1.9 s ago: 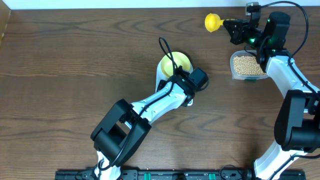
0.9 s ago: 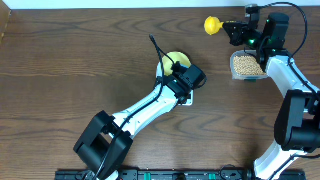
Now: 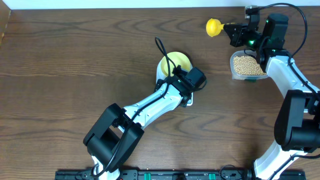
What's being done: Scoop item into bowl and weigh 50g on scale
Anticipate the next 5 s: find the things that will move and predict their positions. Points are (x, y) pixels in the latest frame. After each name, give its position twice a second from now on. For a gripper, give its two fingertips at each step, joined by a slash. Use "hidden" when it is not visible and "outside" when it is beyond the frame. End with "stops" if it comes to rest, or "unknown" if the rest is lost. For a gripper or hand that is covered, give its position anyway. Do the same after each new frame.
robot's left gripper: (160, 88)/(178, 96) (160, 89)/(178, 97) (161, 87)/(179, 95) (159, 87)/(178, 95) (159, 88)/(178, 95) (159, 88)/(178, 95) (159, 88)/(178, 95) (158, 86)/(177, 94) (156, 81)/(178, 89) (148, 73)/(168, 82) (148, 72)/(167, 82)

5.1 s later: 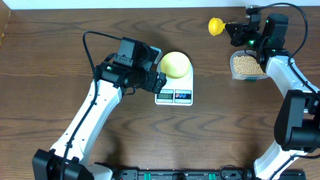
yellow measuring scoop: (219, 26) (224, 23) (239, 25) (247, 37) (261, 58) (260, 62) (260, 65) (257, 66) (256, 66) (257, 66) (260, 66)
robot's right gripper: (227, 26)/(227, 26) (230, 23)/(230, 23) (248, 25)/(248, 25) (256, 36)/(256, 36) (266, 54)/(266, 54) (267, 57)/(267, 57) (260, 60)/(260, 60) (254, 62)/(254, 62) (264, 65)/(264, 65) (267, 68)/(267, 68) (268, 68)/(268, 68)

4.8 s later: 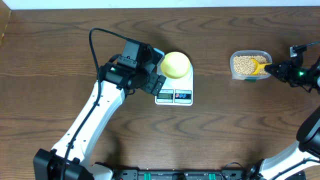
yellow measuring scoop: (258, 66) (263, 65) (266, 61) (263, 56) (253, 53) (234, 54) (218, 53) (201, 51) (190, 51) (183, 53) (182, 53)
robot's right gripper: (266, 68)/(266, 68) (276, 68)/(276, 68) (281, 65)/(281, 65) (279, 60)/(279, 60) (269, 57)/(269, 57) (249, 56)/(249, 56) (231, 53)/(231, 53) (212, 50)/(212, 50) (201, 50)/(201, 50) (193, 52)/(193, 52) (188, 53)/(188, 53)

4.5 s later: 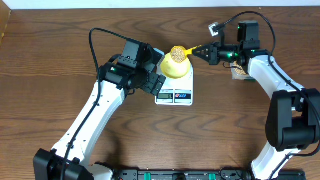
yellow measuring scoop: (183, 53) (182, 53) (180, 52) (178, 51) (179, 50) (182, 44) (197, 31) (230, 25) hidden hidden hidden
robot's right gripper: (193, 52)/(193, 52) (188, 53)/(188, 53) (188, 54)/(188, 54) (188, 54)/(188, 54) (185, 57)/(185, 57) (186, 54)/(186, 54) (204, 35)/(204, 35) (243, 34)/(243, 34) (263, 53)/(263, 53) (262, 59)/(262, 59) (257, 63)/(257, 63)

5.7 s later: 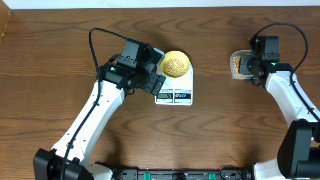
yellow measuring scoop: hidden (253, 64) (254, 64) (256, 65) (255, 65) (255, 64) (256, 62) (259, 60) (259, 58) (257, 56) (250, 52)
robot's right gripper: (247, 64)/(247, 64) (252, 65)/(252, 65) (256, 67)/(256, 67) (260, 68)/(260, 68) (257, 70)/(257, 70) (260, 70)/(260, 70) (263, 68)/(263, 68) (268, 67)/(268, 67) (268, 65)/(268, 65) (268, 64)/(268, 64) (258, 59)/(258, 59)

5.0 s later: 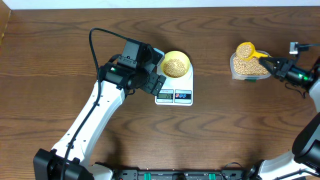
yellow measuring scoop: (250, 52) (230, 48) (207, 47) (190, 49) (183, 50) (182, 50) (181, 50) (181, 49) stops
robot's right gripper: (258, 59)/(258, 59) (240, 54)/(240, 54) (217, 53)/(217, 53) (201, 54)/(201, 54) (195, 55)/(195, 55) (191, 56)/(191, 56) (191, 55)/(191, 55) stops

